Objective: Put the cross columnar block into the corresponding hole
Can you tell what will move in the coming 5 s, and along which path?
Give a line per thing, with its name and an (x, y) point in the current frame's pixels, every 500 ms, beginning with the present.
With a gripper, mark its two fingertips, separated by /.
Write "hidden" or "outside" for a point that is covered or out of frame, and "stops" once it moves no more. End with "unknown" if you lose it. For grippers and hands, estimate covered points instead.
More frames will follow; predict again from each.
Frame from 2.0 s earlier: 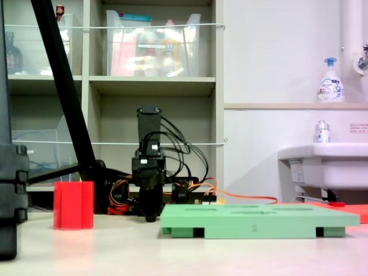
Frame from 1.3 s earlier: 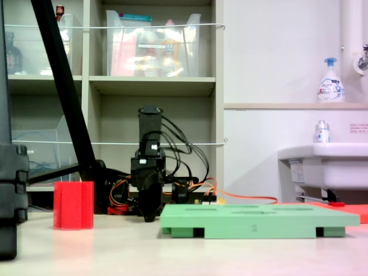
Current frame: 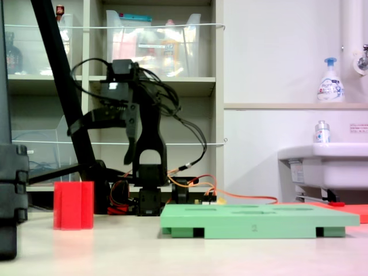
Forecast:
red cross-shaped block: (74, 205) (74, 205) (75, 205) (76, 204) (76, 204) (141, 170) (199, 175) (228, 182) (243, 187) (250, 184) (254, 172)
black robot gripper: (69, 134)/(127, 164) (52, 163)/(118, 193) (52, 173)/(112, 195) (52, 182)/(107, 197) (52, 191)/(101, 200) (122, 159)/(168, 165) (178, 165)/(225, 168) (205, 173)/(254, 173) (220, 175)/(269, 172) (227, 170)/(277, 168) (232, 158)/(280, 155)

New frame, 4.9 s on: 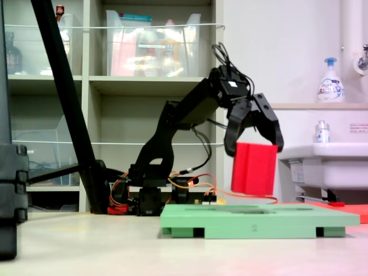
red cross-shaped block: (254, 169) (255, 185) (257, 186) (259, 186) (259, 187) (260, 175) (259, 170) (261, 179) (257, 186) (253, 188) (254, 194)
black robot gripper: (231, 155)/(279, 151) (234, 168)/(282, 168) (238, 169)/(286, 170) (240, 169)/(288, 170) (239, 170)/(288, 170) (238, 158)/(287, 157) (237, 153)/(286, 151) (239, 161)/(288, 160) (235, 171)/(284, 170) (230, 175)/(279, 174) (230, 183)/(279, 181)

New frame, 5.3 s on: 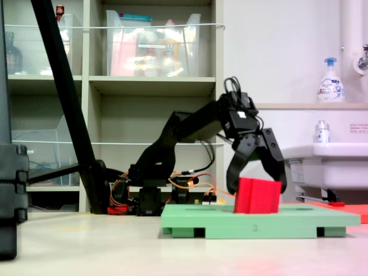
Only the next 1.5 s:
black robot gripper: (232, 193)/(282, 193) (210, 168)/(281, 184) (185, 190)/(228, 200) (160, 213)/(175, 216)

